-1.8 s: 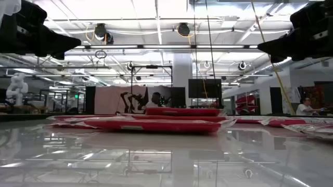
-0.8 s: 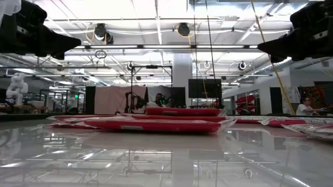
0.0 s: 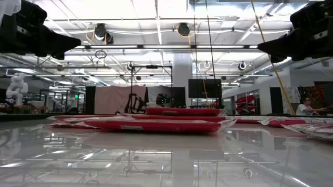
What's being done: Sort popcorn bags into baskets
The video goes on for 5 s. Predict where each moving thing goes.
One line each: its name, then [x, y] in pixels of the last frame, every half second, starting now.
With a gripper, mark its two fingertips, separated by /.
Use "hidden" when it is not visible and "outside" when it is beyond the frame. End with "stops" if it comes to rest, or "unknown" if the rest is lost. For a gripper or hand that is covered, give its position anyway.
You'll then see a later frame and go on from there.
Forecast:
robot's left gripper: [81, 43]/[80, 43] [81, 43]/[80, 43] [81, 43]/[80, 43] [81, 44]/[80, 43] [81, 43]/[80, 43] [81, 43]/[80, 43] [81, 43]/[80, 43] [81, 43]/[80, 43] [81, 44]/[80, 43] [81, 33]/[80, 32] outside

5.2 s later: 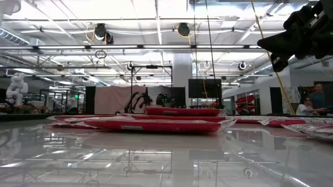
red popcorn bag: [85, 118] [85, 118] [85, 118] [85, 118] [87, 118] [94, 116] [113, 96] [131, 67] [140, 52] [143, 41] [137, 39]
robot's left gripper: outside [81, 29]/[80, 29] [58, 88]/[58, 88] [54, 107]/[57, 111] [57, 119]/[61, 124] [66, 123]/[66, 123] [88, 92]/[88, 93] [111, 59]/[111, 59] [111, 38]/[111, 38] [129, 23]/[129, 23] [132, 22]/[132, 22]
robot's right gripper: [259, 49]/[259, 49] [258, 47]/[258, 47] [257, 48]/[257, 48] [255, 49]/[255, 49] [254, 54]/[254, 54] [250, 54]/[250, 54] [225, 55]/[225, 55] [167, 58]/[168, 60] [173, 50]/[176, 59] [174, 28]/[179, 45] [168, 33]/[170, 51]

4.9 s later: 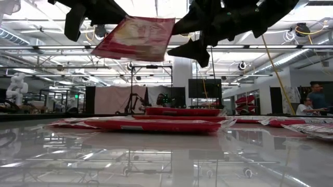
red popcorn bag: [137, 38] [138, 42] [140, 45] [143, 44] [157, 29] [165, 12] [164, 2] hidden hidden [151, 1] [143, 2]
robot's left gripper: [132, 21]/[132, 21] [132, 25]/[132, 25] [136, 28]/[136, 28] [139, 30]/[139, 30] [127, 13]/[130, 17] outside outside outside outside outside outside
robot's right gripper: [166, 33]/[168, 52] [186, 33]/[188, 53] [172, 23]/[172, 46] [161, 31]/[161, 36] [171, 30]/[171, 30] outside outside outside outside outside outside

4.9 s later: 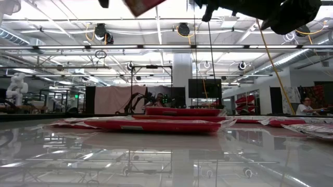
clear plastic basket: [5, 13] [5, 13] [5, 13] [5, 13] [5, 12] [7, 32] [9, 47] stops
robot's left gripper: outside outside outside outside outside outside outside outside [86, 6]/[85, 1] [106, 24]/[107, 23] [125, 33]/[127, 31]
robot's right gripper: outside outside/[171, 9] [180, 18]/[180, 29] outside/[204, 4] outside/[209, 1] outside/[209, 1] outside/[208, 2] [189, 10]/[191, 21] [198, 75]/[198, 74] [217, 105]/[214, 100] [218, 112]/[215, 108]

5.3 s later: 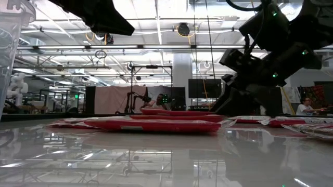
red popcorn bag: [179, 113] [167, 105] [166, 85] [173, 57] [179, 29] [174, 21] [166, 17] [156, 7] [155, 1] [159, 1] [160, 1]
robot's left gripper: [133, 34]/[134, 32] [134, 39]/[135, 37] [139, 48]/[140, 44] [140, 37]/[141, 35] [152, 42]/[157, 40] [161, 32]/[164, 28] [155, 29]/[155, 29] [126, 3]/[126, 4] outside outside outside
robot's right gripper: [211, 118]/[209, 114] [197, 97]/[197, 97] [192, 58]/[192, 58] [200, 11]/[200, 11] outside outside outside [200, 7]/[203, 23] outside/[185, 21] outside/[173, 21] [169, 1]/[169, 6]

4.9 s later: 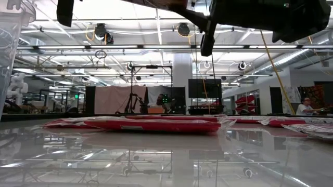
red popcorn bag: [156, 1] [174, 0] hidden hidden hidden hidden hidden hidden hidden hidden hidden
robot's left gripper: outside outside/[122, 3] outside outside outside outside outside outside outside outside outside
robot's right gripper: outside/[169, 8] outside outside outside outside outside outside outside/[131, 4] outside/[153, 18] [153, 2]/[154, 22] outside/[154, 12]

